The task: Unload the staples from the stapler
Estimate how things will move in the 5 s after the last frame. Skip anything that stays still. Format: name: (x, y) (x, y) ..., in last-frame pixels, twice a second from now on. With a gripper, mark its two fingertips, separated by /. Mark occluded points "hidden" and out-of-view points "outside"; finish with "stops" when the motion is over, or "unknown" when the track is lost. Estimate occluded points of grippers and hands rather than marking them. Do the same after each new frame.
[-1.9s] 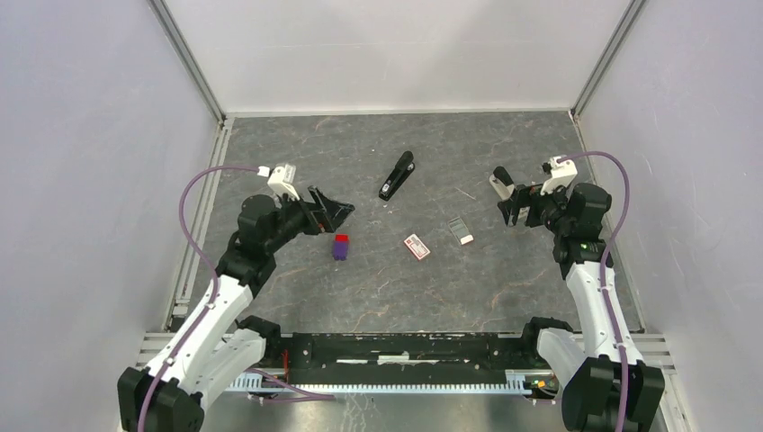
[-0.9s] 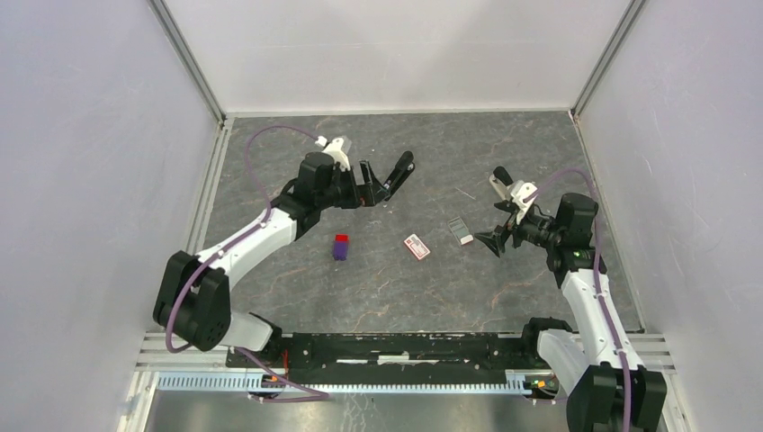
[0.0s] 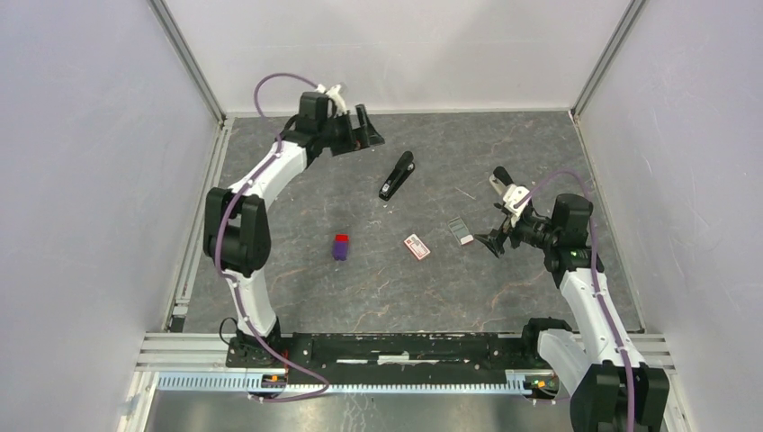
black stapler: (397, 175) (397, 175) (397, 175) (397, 175) (397, 175) (401, 178) (386, 203) (380, 210) (382, 208) (384, 207) (374, 204)
robot's left gripper: (360, 148)/(383, 142) (397, 157)/(418, 165) (397, 159)/(411, 164) (400, 161)/(411, 165) (402, 161)/(409, 165) (402, 159)/(409, 164) (382, 182)/(389, 188) (368, 195)/(374, 203) (373, 193)/(378, 202) (376, 192)/(381, 202) (352, 176)/(358, 180)
robot's right gripper: (475, 234)/(494, 205) (479, 232)/(499, 204) (476, 234)/(496, 206) (476, 233)/(496, 206) (476, 233)/(496, 206) (467, 237)/(484, 210) (449, 242)/(457, 212) (438, 235)/(434, 201) (407, 208)/(401, 179) (402, 217)/(398, 199) (396, 222)/(394, 209)

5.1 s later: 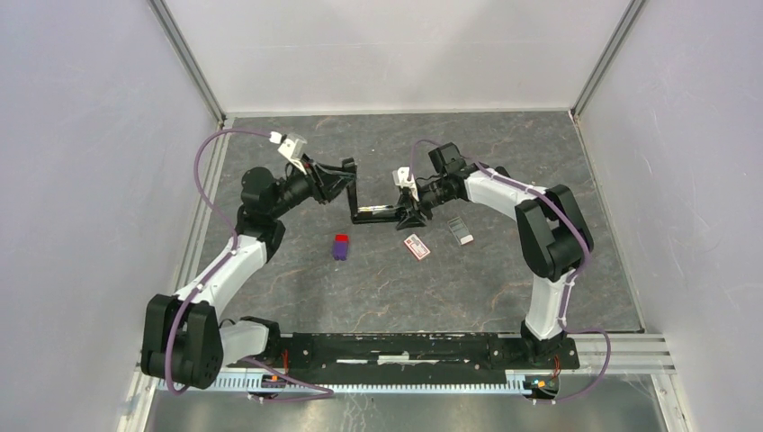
black stapler: (370, 203) (367, 195) (368, 200) (350, 187) (361, 184) (371, 183) (371, 182) (371, 180) (374, 178) stops
robot's left gripper: (347, 170)/(353, 173) (345, 158)/(351, 161) (343, 175)/(348, 172) (329, 183)/(332, 176) (336, 172)/(343, 171) (348, 173)/(354, 181) (357, 182)/(362, 192) (371, 184)/(373, 193) (374, 202)/(374, 210) (377, 208)/(377, 216) (371, 166)/(374, 176)
robot's right gripper: (396, 227)/(394, 215) (392, 225)/(391, 207) (418, 193)/(427, 169) (420, 214)/(427, 187) (409, 207)/(418, 187) (402, 186)/(412, 166) (403, 190)/(414, 175) (413, 184)/(425, 169) (414, 191)/(426, 181) (413, 194)/(425, 183) (407, 196)/(414, 172)

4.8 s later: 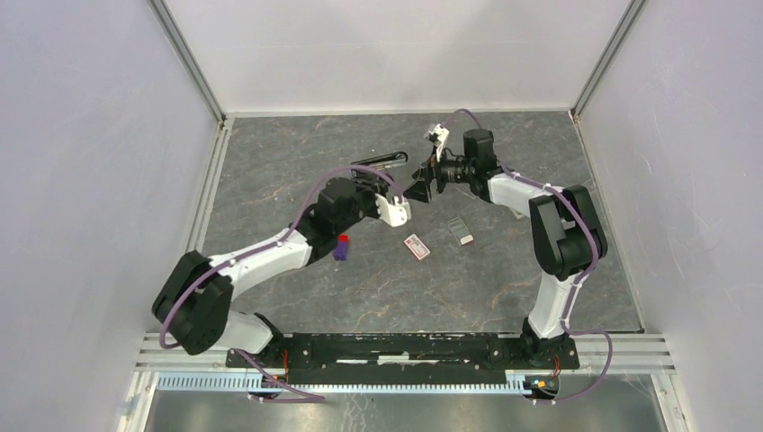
black stapler: (378, 165) (373, 190) (385, 206) (390, 204) (391, 205) (392, 209) (397, 202) (398, 203) (370, 188) (367, 194) (365, 200)
robot's left gripper: (378, 175)/(380, 184) (357, 173)/(362, 179) (365, 179)/(369, 178) (367, 182)/(369, 180) (368, 184)/(369, 181) (362, 193)/(363, 187) (346, 197)/(346, 197) (353, 181)/(353, 175) (342, 177)/(350, 166) (318, 191)/(333, 184) (336, 174)/(337, 172)
robot's right gripper: (404, 194)/(414, 176) (417, 205)/(417, 172) (418, 210)/(425, 191) (425, 193)/(429, 187) (417, 193)/(418, 194) (418, 193)/(422, 198) (421, 193)/(428, 200) (418, 194)/(425, 202) (397, 173)/(402, 178) (389, 164)/(391, 167) (386, 165)/(387, 167)

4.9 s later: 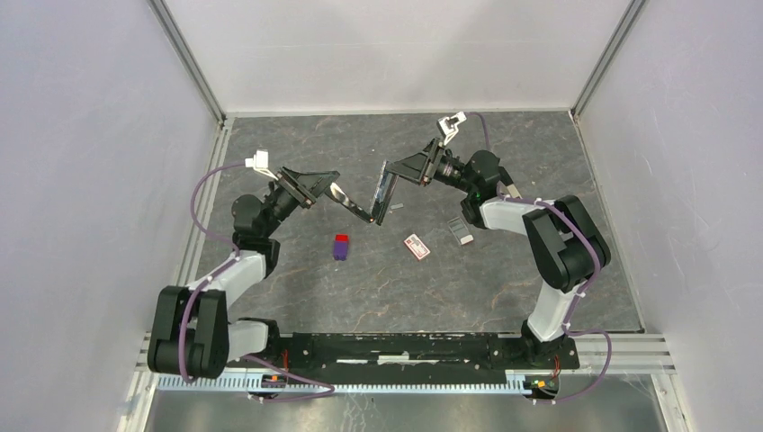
black stapler: (366, 200) (359, 196) (351, 191) (328, 189) (309, 178) (302, 178) (302, 200) stops
robot's left gripper: (334, 175)/(337, 172) (338, 178)/(339, 177) (328, 146)/(333, 147) (304, 142)/(312, 141) (289, 127)/(297, 126) (284, 124)/(293, 125) (291, 173)/(300, 176) (290, 173)/(303, 177) (272, 150)/(304, 153) (299, 190)/(323, 187) (345, 220)/(368, 222)
robot's right gripper: (386, 165)/(387, 167) (380, 172)/(382, 172) (372, 189)/(373, 179) (402, 187)/(405, 173) (417, 209)/(424, 185) (424, 223)/(431, 198) (425, 227)/(430, 201) (431, 224)/(437, 199) (438, 225)/(446, 198) (451, 220)/(462, 189) (454, 229)/(467, 200)

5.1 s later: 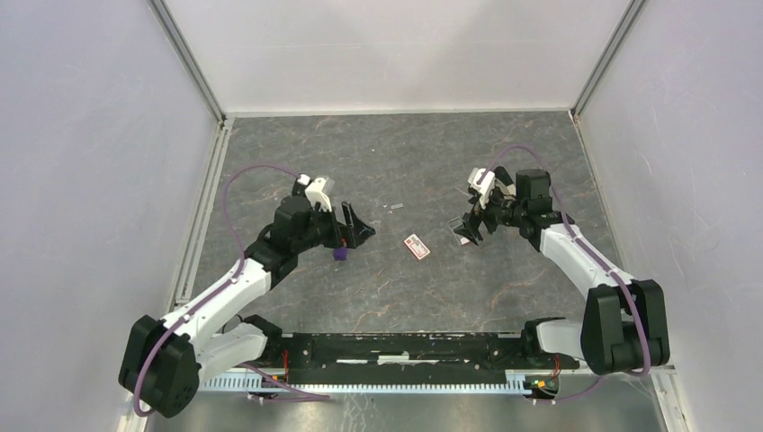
robot's left gripper: (349, 228)/(372, 230) (353, 224)/(376, 224) (351, 221)/(374, 222) (346, 219)/(369, 219) (346, 220)/(369, 220) (346, 220)/(369, 220) (347, 220)/(370, 221) (348, 221)/(371, 222) (360, 215)/(383, 218) (369, 207)/(391, 212) (359, 216)/(380, 222)
robot's right gripper: (455, 229)/(469, 202) (455, 236)/(471, 214) (454, 233)/(472, 212) (449, 240)/(466, 219) (447, 240)/(463, 220) (446, 242)/(460, 222) (443, 246)/(455, 225) (442, 247)/(453, 225) (444, 233)/(455, 208) (478, 201)/(498, 179) (497, 175)/(518, 159)

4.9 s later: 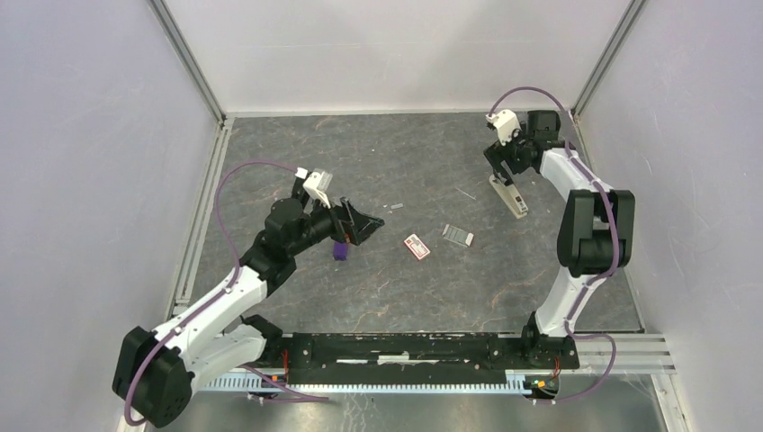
beige and black stapler: (509, 192) (509, 192) (496, 184) (465, 204) (460, 212) (472, 210) (481, 206) (491, 202) (489, 184) (480, 143) (498, 166)
robot's left gripper: (362, 214)/(382, 221) (357, 219)/(377, 226) (375, 221)/(392, 230) (425, 189)/(437, 208) (448, 188)/(452, 206) (439, 200)/(439, 200) (427, 188)/(430, 198) (399, 200)/(405, 213) (378, 208)/(387, 223) (373, 211)/(383, 225) (369, 210)/(379, 224)
robot's right gripper: (497, 172)/(519, 155) (498, 179)/(508, 172) (490, 175)/(495, 169) (463, 190)/(465, 182) (457, 201)/(457, 192) (469, 184)/(469, 175) (486, 162)/(486, 154) (497, 141)/(496, 137) (498, 130)/(497, 127) (485, 103)/(488, 96) (508, 100)/(517, 91)

